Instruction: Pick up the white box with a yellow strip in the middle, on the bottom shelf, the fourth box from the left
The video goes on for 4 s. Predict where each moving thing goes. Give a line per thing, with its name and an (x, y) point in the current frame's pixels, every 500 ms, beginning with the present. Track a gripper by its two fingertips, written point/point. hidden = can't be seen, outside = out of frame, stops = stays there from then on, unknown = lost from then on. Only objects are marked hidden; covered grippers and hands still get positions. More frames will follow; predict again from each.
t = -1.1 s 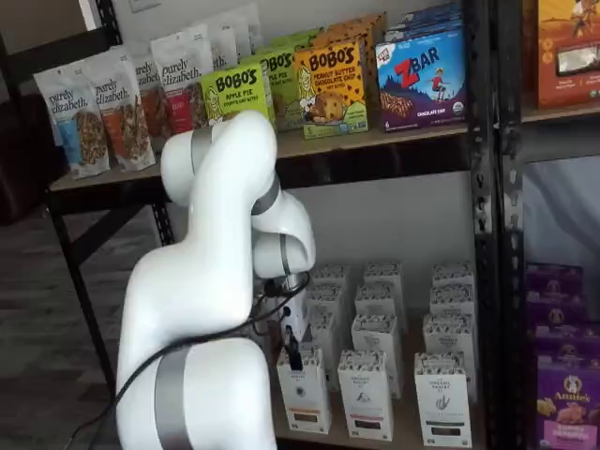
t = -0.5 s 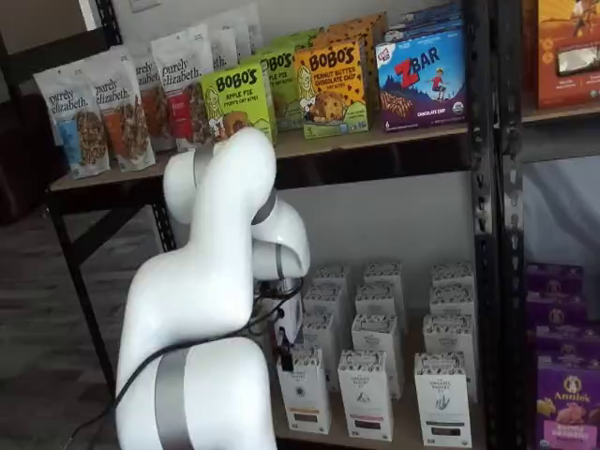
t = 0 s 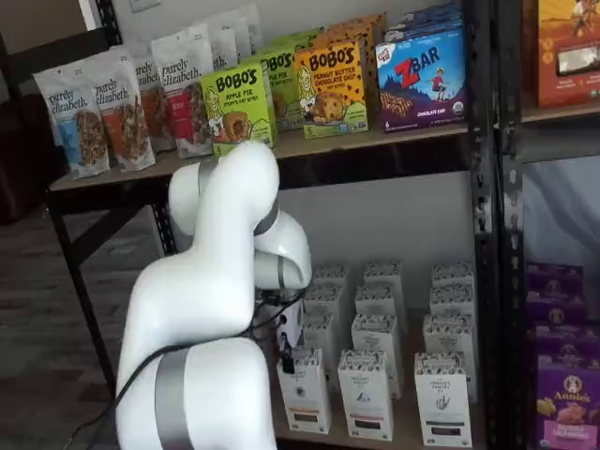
gripper: (289, 363)/(297, 338) (294, 368)/(302, 343) (295, 372)/(303, 347) (297, 372)/(304, 351) (299, 372)/(304, 355) (300, 371)/(305, 356) (297, 373)/(302, 357) (295, 374)/(300, 358) (290, 379)/(296, 362)

